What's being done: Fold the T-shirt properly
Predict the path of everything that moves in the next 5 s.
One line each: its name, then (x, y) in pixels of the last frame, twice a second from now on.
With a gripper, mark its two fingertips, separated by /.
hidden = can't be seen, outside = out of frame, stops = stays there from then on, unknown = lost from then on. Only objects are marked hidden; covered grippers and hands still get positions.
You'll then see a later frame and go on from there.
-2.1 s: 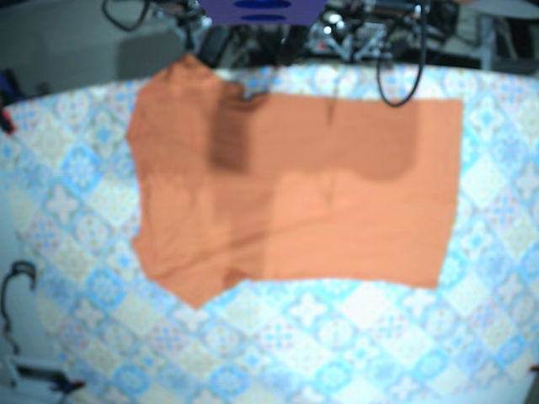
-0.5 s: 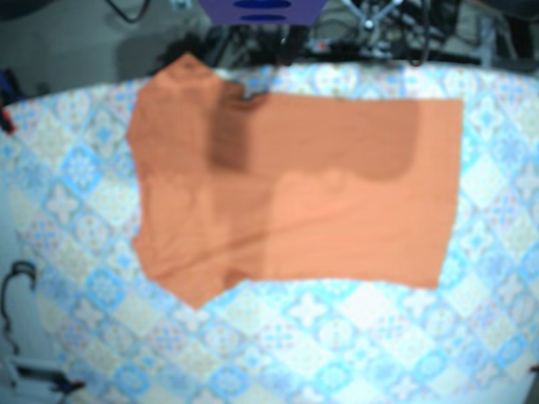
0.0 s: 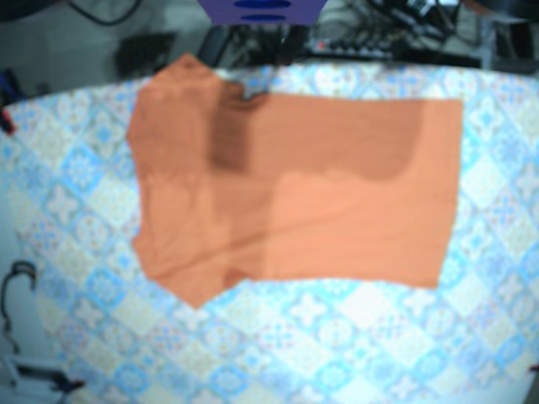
robot's left gripper: outside (486, 19)/(485, 18) (491, 56)/(491, 56) (471, 93)/(471, 91) (471, 107)/(470, 105) (471, 108)/(470, 105) (471, 108)/(470, 105) (472, 108)/(471, 105) (473, 113)/(471, 110) stops
robot's right gripper: outside outside (64, 59)/(64, 60) (130, 85)/(130, 85) (148, 77)/(148, 78) (137, 97)/(135, 105) (111, 92)/(105, 103) (109, 87)/(101, 102) (125, 86)/(118, 100) (125, 85)/(119, 99) (127, 74)/(121, 89)

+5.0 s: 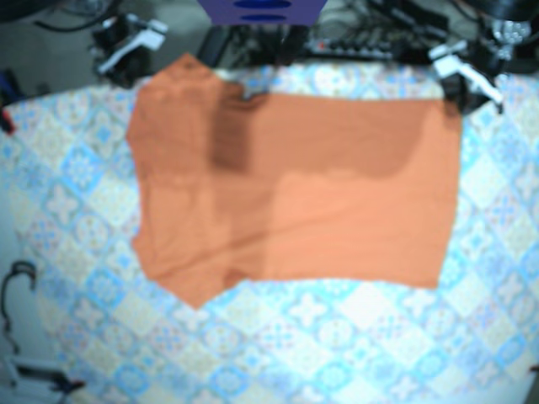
robot's left gripper: (473, 113)/(471, 111) (473, 113)/(471, 111) (473, 113)/(471, 111) (473, 118)/(472, 116) (476, 118)/(475, 115) (476, 118)/(475, 115) (478, 113)/(477, 110) (488, 100)/(481, 85) (478, 109)/(471, 94) (471, 110)/(464, 95) (470, 110)/(463, 95)
robot's right gripper: (127, 74)/(121, 89) (123, 88)/(117, 103) (122, 97)/(115, 112) (143, 87)/(137, 101) (150, 84)/(144, 98) (152, 82)/(149, 95) (158, 88)/(158, 89) stops

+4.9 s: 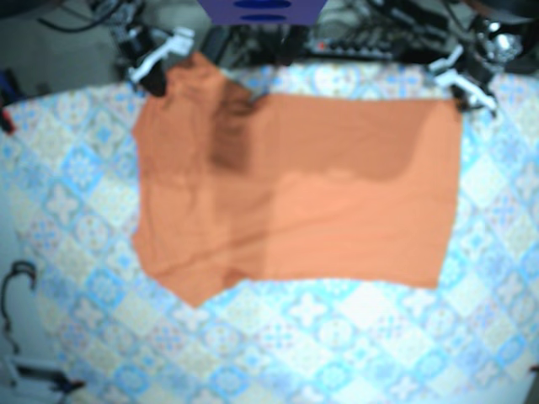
orange T-shirt: (291, 185) (291, 186) (291, 186) (294, 181) (290, 167) (287, 157) (289, 154) (289, 156) (288, 166) (289, 176) (291, 179)
robot's left gripper: (470, 110)/(463, 95) (460, 120)/(453, 105) (456, 110)/(456, 108) (458, 105)/(458, 104) (466, 100)/(466, 98) (463, 78)/(462, 77) (462, 68)/(461, 67) (459, 75)/(458, 74) (469, 89)/(468, 88) (470, 110)/(469, 109) (471, 138)/(470, 137)
robot's right gripper: (159, 88)/(158, 89) (159, 88)/(158, 89) (159, 88)/(158, 89) (157, 88)/(157, 89) (142, 80)/(142, 81) (128, 72)/(127, 73) (128, 77)/(128, 78) (128, 85)/(128, 86) (121, 108)/(121, 110) (122, 130)/(121, 131) (135, 136)/(134, 137)

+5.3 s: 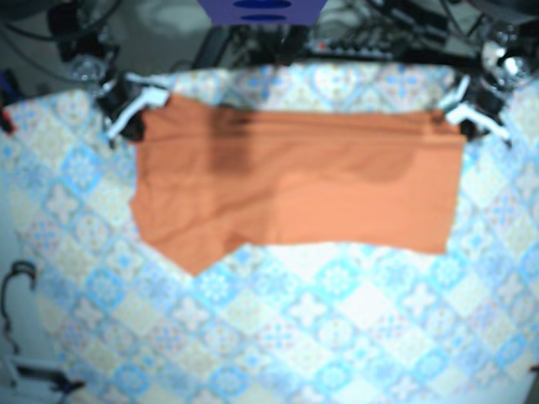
robot's left gripper: (476, 137)/(475, 136) (476, 139)/(476, 138) (475, 140)/(474, 139) (479, 148)/(478, 146) (479, 149)/(478, 148) (472, 158)/(471, 156) (476, 164)/(466, 149) (480, 168)/(465, 146) (490, 165)/(476, 143) (493, 153)/(479, 131) (491, 152)/(478, 129)
robot's right gripper: (132, 142)/(132, 143) (136, 151)/(136, 152) (141, 152)/(141, 153) (142, 153)/(142, 154) (142, 152)/(142, 154) (142, 152)/(142, 153) (142, 152)/(142, 153) (142, 151)/(141, 154) (133, 147)/(131, 156) (124, 137)/(122, 146) (118, 115)/(116, 124)

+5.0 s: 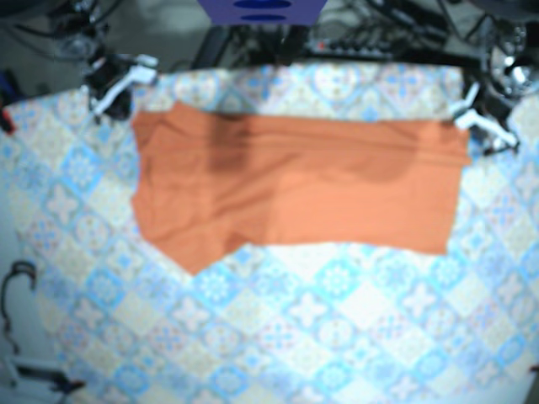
robot's left gripper: (491, 152)/(478, 129) (491, 152)/(478, 129) (491, 152)/(478, 129) (491, 152)/(478, 129) (487, 147)/(474, 123) (478, 127)/(466, 103) (464, 133)/(453, 109) (459, 139)/(449, 115) (462, 143)/(452, 118) (466, 142)/(456, 118) (463, 133)/(459, 124)
robot's right gripper: (118, 115)/(116, 124) (132, 104)/(129, 113) (149, 105)/(145, 117) (148, 113)/(143, 128) (146, 114)/(144, 118) (145, 112)/(144, 115) (145, 112)/(144, 115) (145, 112)/(144, 115) (152, 112)/(151, 115) stops

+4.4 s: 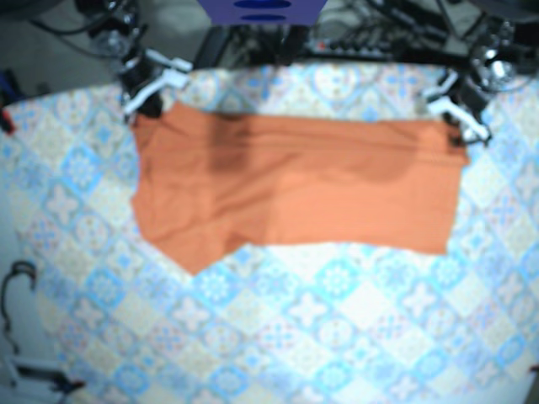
orange T-shirt: (291, 184) (291, 184) (291, 184) (292, 182) (294, 179) (299, 174) stops
robot's left gripper: (463, 142)/(453, 118) (465, 139)/(457, 120) (461, 129)/(461, 128) (460, 123)/(460, 122) (458, 107)/(458, 106) (462, 101)/(461, 100) (462, 101)/(462, 100) (462, 101)/(462, 100) (465, 104)/(464, 103) stops
robot's right gripper: (152, 112)/(151, 115) (152, 112)/(151, 115) (152, 112)/(151, 115) (151, 112)/(150, 115) (149, 109)/(148, 112) (137, 105)/(136, 108) (136, 103)/(134, 110) (137, 104)/(133, 116) (140, 103)/(136, 115) (144, 112)/(140, 123) (143, 117)/(137, 132)

